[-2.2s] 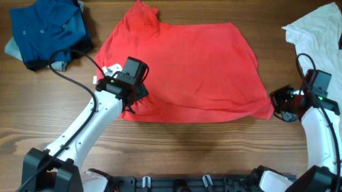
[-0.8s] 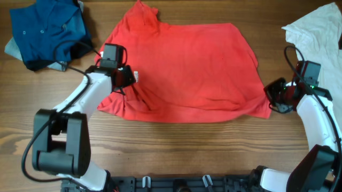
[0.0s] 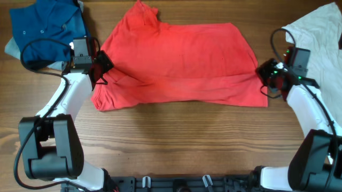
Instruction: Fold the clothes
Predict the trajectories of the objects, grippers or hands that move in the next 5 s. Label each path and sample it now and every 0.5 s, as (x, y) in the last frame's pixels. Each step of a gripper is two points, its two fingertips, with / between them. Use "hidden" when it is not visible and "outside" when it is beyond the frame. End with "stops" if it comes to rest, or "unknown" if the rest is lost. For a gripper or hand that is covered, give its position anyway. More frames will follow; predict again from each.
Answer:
robot's left gripper: (100, 61)/(101, 61) (87, 66)/(104, 55) (111, 90)/(112, 89) (120, 98)/(120, 98) (104, 98)/(104, 98) (95, 102)/(95, 102) (110, 84)/(120, 79) (131, 87)/(142, 82) (135, 80)/(140, 77) (131, 87)/(143, 80) (133, 91)/(143, 84)
robot's right gripper: (259, 71)/(259, 71) (254, 62)/(265, 76) (256, 78)/(259, 79) (244, 97)/(245, 97) (246, 97)/(246, 97) (260, 103)/(260, 103) (248, 76)/(257, 84) (236, 72)/(247, 80) (233, 75)/(243, 83) (232, 78)/(241, 86) (232, 78)/(241, 86)

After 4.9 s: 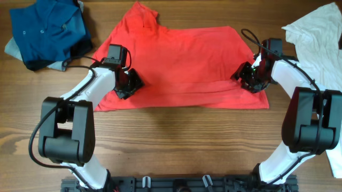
robot's left gripper: (132, 91)/(142, 84) (135, 84)/(137, 82) (132, 90)/(139, 85) (136, 87)/(142, 80) (140, 91)/(146, 84) (142, 82)/(142, 82) (141, 79)/(141, 79) (128, 80)/(135, 74) (119, 81)/(134, 74) (132, 97)/(132, 97) (122, 97)/(122, 97)
robot's right gripper: (232, 78)/(241, 86) (233, 79)/(241, 86) (232, 79)/(241, 86) (232, 79)/(241, 86) (232, 79)/(241, 87) (234, 81)/(240, 85) (239, 78)/(239, 78) (242, 80)/(246, 83) (250, 83)/(256, 87) (242, 101)/(242, 101) (240, 103)/(241, 103)

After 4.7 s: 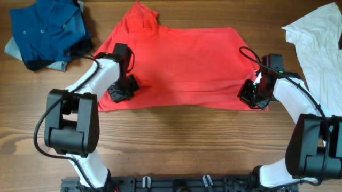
robot's left gripper: (128, 97)/(128, 97) (115, 98)/(117, 97) (102, 113)/(102, 113) (93, 107)/(98, 103) (124, 42)/(148, 34) (141, 5)/(162, 4) (146, 18)/(164, 17) (152, 23)/(158, 22) (154, 25)/(154, 25) stops
robot's right gripper: (242, 100)/(242, 100) (241, 103)/(241, 104) (249, 112)/(249, 112) (259, 95)/(268, 105) (255, 31)/(278, 43) (241, 43)/(265, 49) (241, 43)/(266, 49) (242, 42)/(266, 48) (237, 21)/(259, 28) (233, 38)/(245, 43) (230, 53)/(234, 54)

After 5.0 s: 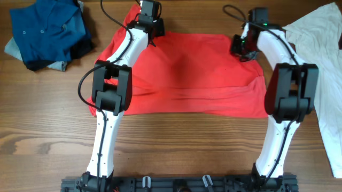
red t-shirt: (177, 73) (177, 73) (177, 73) (178, 73) (180, 74) (181, 79) (181, 88) (181, 91) (181, 90) (178, 90) (175, 90)
robot's left gripper: (153, 26)/(154, 26) (153, 26)/(154, 26) (153, 26)/(154, 26) (153, 27)/(154, 27) (152, 29)/(152, 29) (144, 33)/(144, 33) (118, 61)/(121, 60) (114, 55)/(139, 49) (114, 64)/(134, 60) (119, 68)/(120, 68) (103, 77)/(103, 77)
robot's right gripper: (230, 53)/(234, 54) (247, 36)/(268, 45) (236, 47)/(250, 55) (241, 54)/(242, 55) (255, 45)/(255, 45) (262, 52)/(263, 52) (269, 62)/(269, 62) (251, 54)/(267, 63) (245, 58)/(261, 66) stops

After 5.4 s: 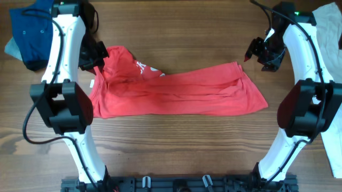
red t-shirt: (172, 91) (172, 91) (172, 91) (172, 91) (172, 91) (170, 93) (169, 94) (167, 95) (165, 96) (161, 97) (157, 99)
robot's left gripper: (97, 74)/(100, 73) (100, 94)/(111, 91) (99, 94)/(114, 88) (99, 93)/(114, 88) (100, 93)/(114, 88) (100, 93)/(114, 88) (100, 94)/(111, 91) (126, 86)/(126, 86) (121, 94)/(122, 93) (109, 102)/(112, 99) (104, 101)/(105, 100)
robot's right gripper: (245, 61)/(261, 69) (233, 56)/(248, 64) (232, 60)/(245, 65) (230, 66)/(239, 69) (239, 74)/(240, 74) (251, 82)/(251, 82) (240, 89)/(264, 101) (233, 87)/(234, 87) (235, 90)/(236, 91) (240, 90)/(240, 90) (230, 82)/(230, 82)

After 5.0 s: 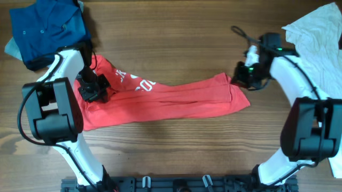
red t-shirt: (157, 99) (158, 98) (168, 96) (177, 96) (179, 96) (179, 96) (170, 95) (183, 96) (179, 94) (175, 92) (175, 92)
robot's left gripper: (104, 101)/(105, 100) (103, 101)/(106, 100) (113, 93)/(117, 90) (111, 80)/(126, 73) (104, 87)/(127, 76) stops
robot's right gripper: (230, 82)/(230, 82) (217, 91)/(217, 91) (243, 92)/(243, 93) (262, 77)/(281, 94) (272, 86)/(288, 105) (261, 90)/(274, 107) (240, 100)/(246, 105) (259, 106)/(260, 107) (242, 94)/(245, 96) (215, 92)/(232, 98) (230, 83)/(246, 90)

